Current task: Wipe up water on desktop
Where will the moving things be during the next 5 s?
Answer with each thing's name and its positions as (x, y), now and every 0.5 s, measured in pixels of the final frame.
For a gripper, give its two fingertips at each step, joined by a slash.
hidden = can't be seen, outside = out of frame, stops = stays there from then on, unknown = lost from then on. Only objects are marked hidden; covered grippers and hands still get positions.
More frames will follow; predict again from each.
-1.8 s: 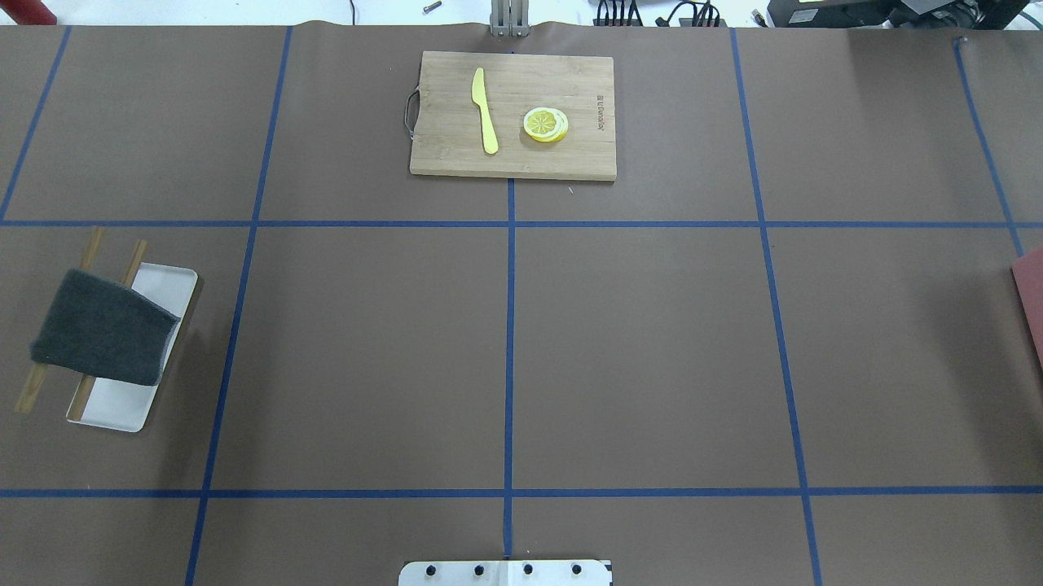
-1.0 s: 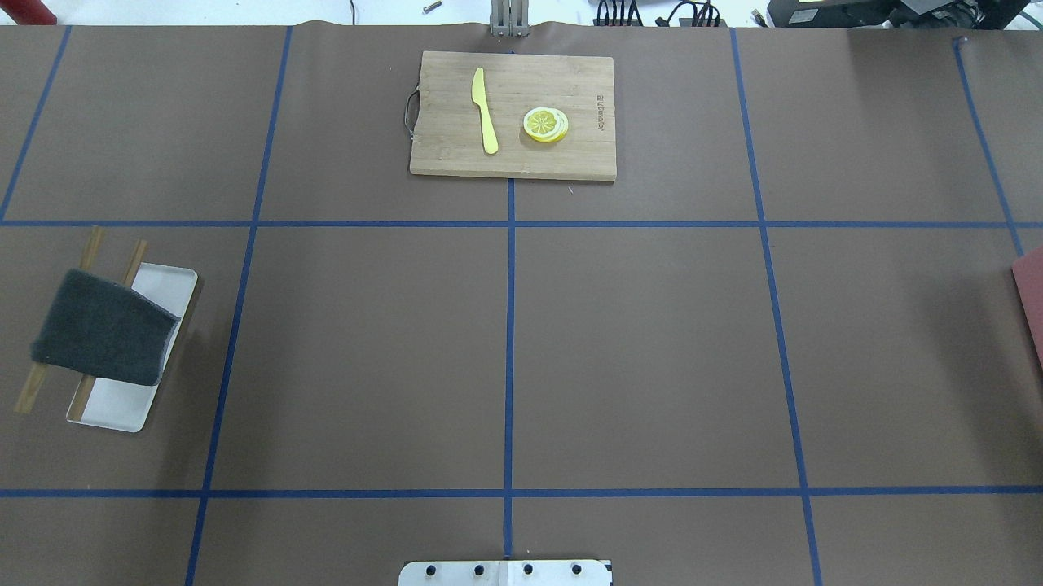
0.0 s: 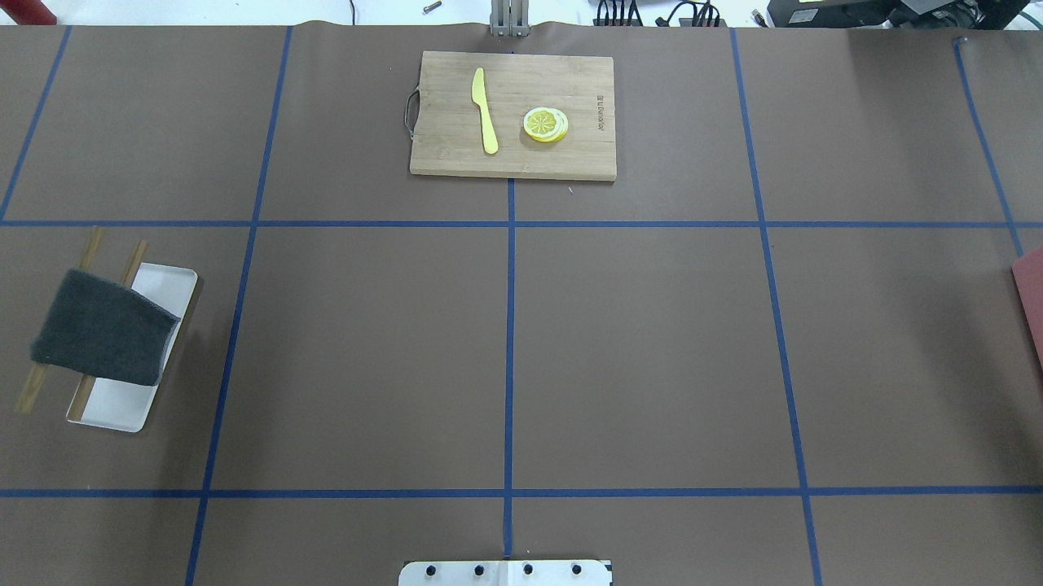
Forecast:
robot's left gripper: outside outside outside outside outside/(45, 298) (26, 296)/(56, 301) (43, 299)/(71, 304) (60, 302)/(75, 305) (64, 302)/(73, 304) stops
robot's right gripper: outside outside outside (1030, 207)/outside stops

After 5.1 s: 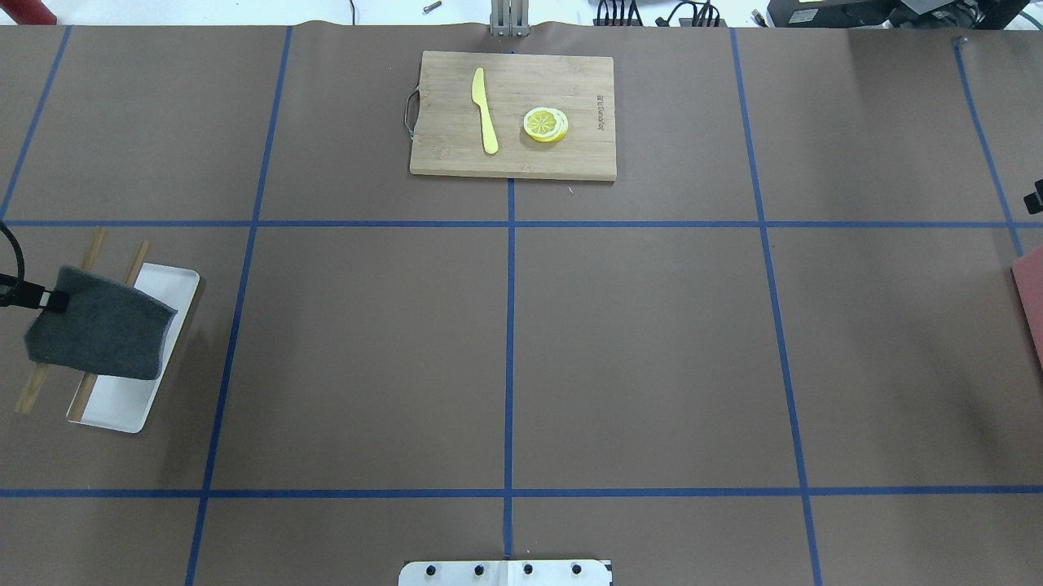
dark grey cloth: (99, 324) (95, 300) (130, 233) (195, 165) (297, 160) (389, 162) (440, 188) (458, 212) (467, 221) (473, 225) (479, 220)
robot's left gripper: (64, 301)/(66, 302) (53, 278)/(55, 278) (101, 206)/(103, 206) (164, 137)/(166, 135) (270, 116)/(271, 114) (370, 124)/(372, 122) (416, 151)/(417, 148) (443, 186)/(445, 183) (448, 191)/(449, 188) stops
robot's right gripper: (1028, 207)/outside (1027, 205)/outside (982, 194)/outside (823, 202)/(874, 160) (660, 218)/(707, 166) (548, 264)/(596, 204) (508, 294)/(557, 232) (505, 295)/(552, 235) (510, 283)/(545, 239) (525, 261)/(527, 258) (532, 252)/(534, 251)

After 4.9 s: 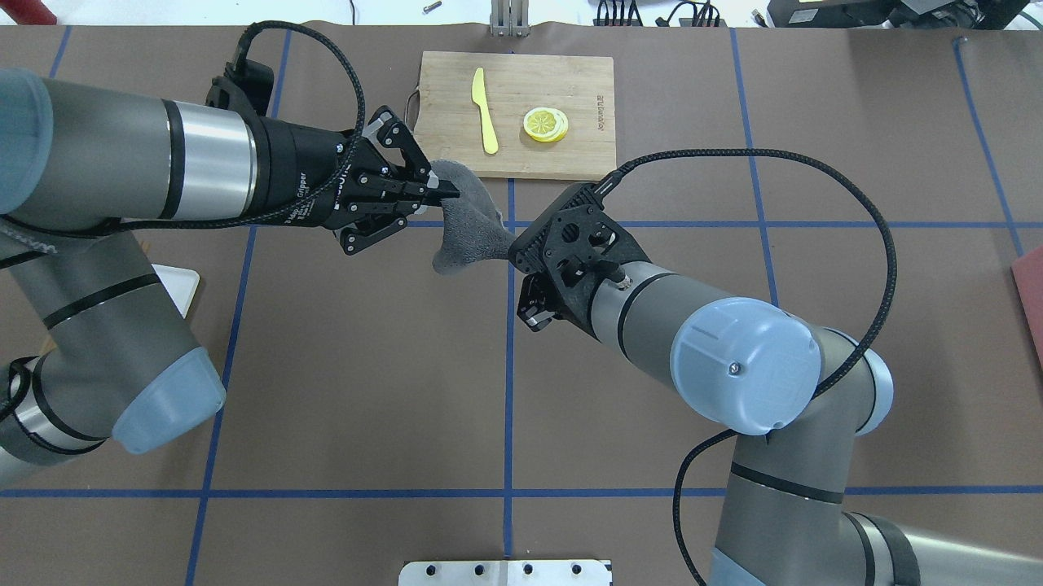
dark grey cloth: (474, 223) (505, 208) (543, 190) (639, 162) (693, 161) (766, 185) (857, 218) (900, 251) (773, 283) (686, 312) (767, 333)
robot's left gripper: (451, 195)/(452, 192) (409, 210)/(424, 188) (296, 231)/(346, 200) (155, 198)/(214, 194) outside outside outside outside stops
robot's right gripper: (530, 256)/(532, 254) (551, 211)/(553, 210) (591, 141)/(593, 140) (663, 111)/(665, 110) (728, 118)/(730, 117) (788, 133)/(790, 132) (917, 198)/(919, 198) (972, 240)/(974, 240) (772, 256)/(774, 255) (644, 299)/(646, 299) (741, 337)/(743, 336)

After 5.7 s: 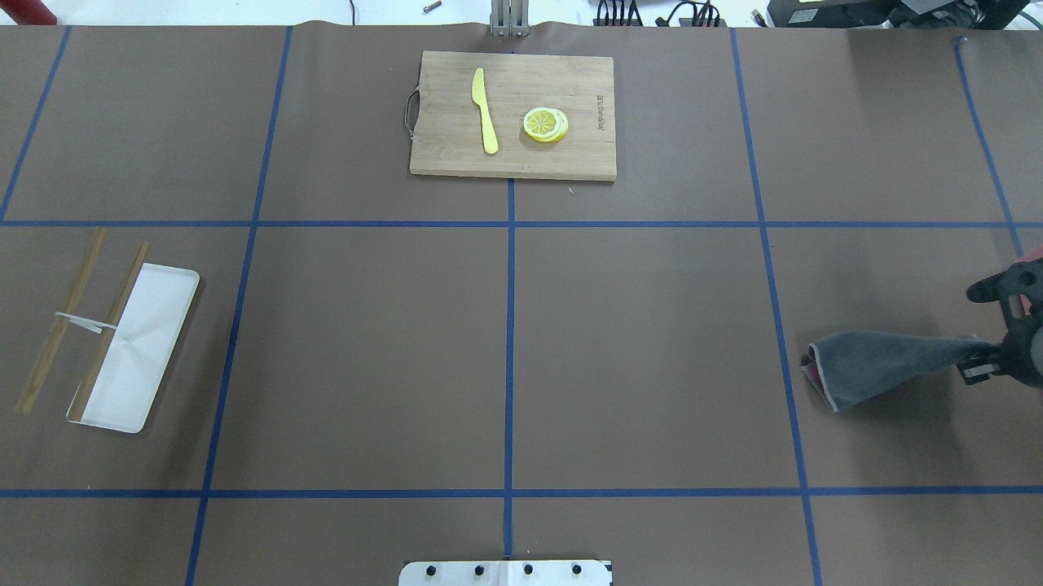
dark grey cloth: (885, 365) (922, 345) (820, 356) (653, 410) (655, 415) (756, 404) (849, 394) (919, 381) (834, 380) (649, 408) (717, 393)
robot's right gripper: (979, 355)/(981, 355) (1010, 319)/(1012, 319) (825, 317)/(826, 316) (647, 370)/(649, 370) (700, 403)/(702, 403) (844, 405)/(846, 405) (1001, 391)/(1003, 390) (1026, 369)/(1028, 369) (845, 363)/(847, 363) (668, 393)/(670, 393) (695, 395)/(697, 395)

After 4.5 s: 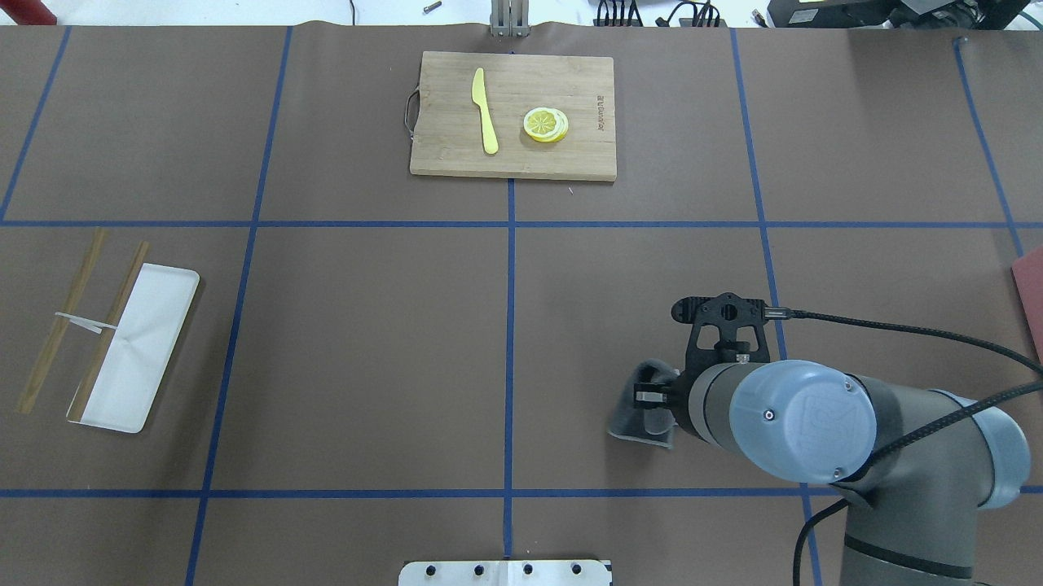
dark grey cloth: (647, 409) (718, 393) (791, 378) (889, 365) (803, 353) (693, 331) (627, 281) (707, 221) (924, 204) hidden hidden
robot's right gripper: (667, 393)/(669, 393) (697, 395)/(699, 395) (878, 386)/(880, 386) (980, 357)/(982, 357) (831, 323)/(833, 323) (632, 328)/(634, 328) (611, 282)/(613, 282) (747, 214)/(749, 214) (995, 180)/(997, 180) outside outside

